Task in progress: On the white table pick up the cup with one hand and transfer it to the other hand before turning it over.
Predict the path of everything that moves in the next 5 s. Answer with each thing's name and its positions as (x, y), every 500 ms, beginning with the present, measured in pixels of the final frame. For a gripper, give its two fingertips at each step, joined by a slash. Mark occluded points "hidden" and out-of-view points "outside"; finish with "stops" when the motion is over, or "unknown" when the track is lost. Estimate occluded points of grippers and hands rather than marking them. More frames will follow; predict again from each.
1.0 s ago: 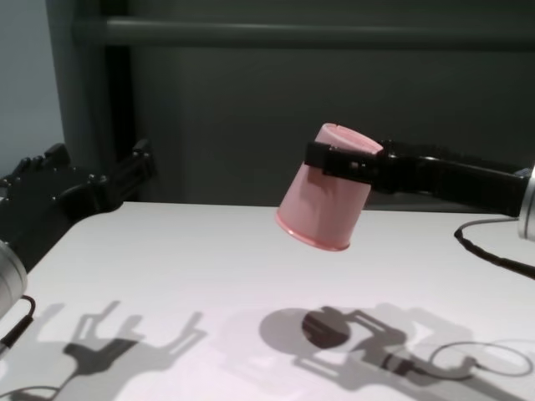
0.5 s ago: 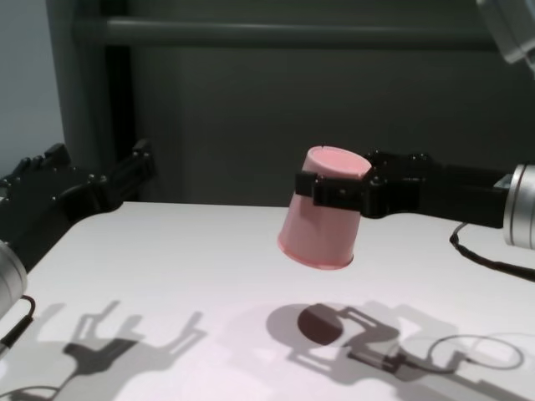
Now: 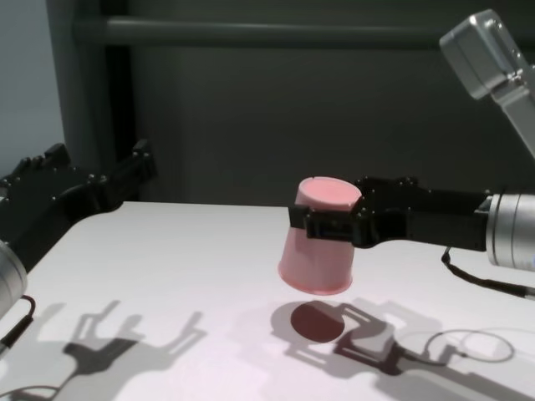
pink plastic cup: (320, 237) (322, 255) (318, 264) (315, 280) (314, 290) stops
robot's right gripper: (297, 203)/(333, 183) (296, 221)/(331, 202) (293, 232)/(328, 213) (287, 237)/(325, 217) (278, 232)/(324, 210) (267, 208)/(315, 187) (275, 181)/(326, 161) (316, 160)/(371, 139) (366, 157)/(428, 137) (392, 163)/(460, 144) (404, 174)/(476, 152)

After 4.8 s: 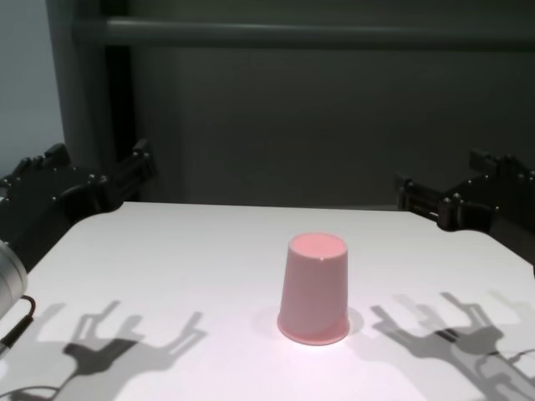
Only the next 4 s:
robot's right gripper: (401, 170)/(471, 149) (411, 178)/(485, 154) (431, 185)/(509, 160) (454, 194)/(533, 170) (468, 197)/outside stops

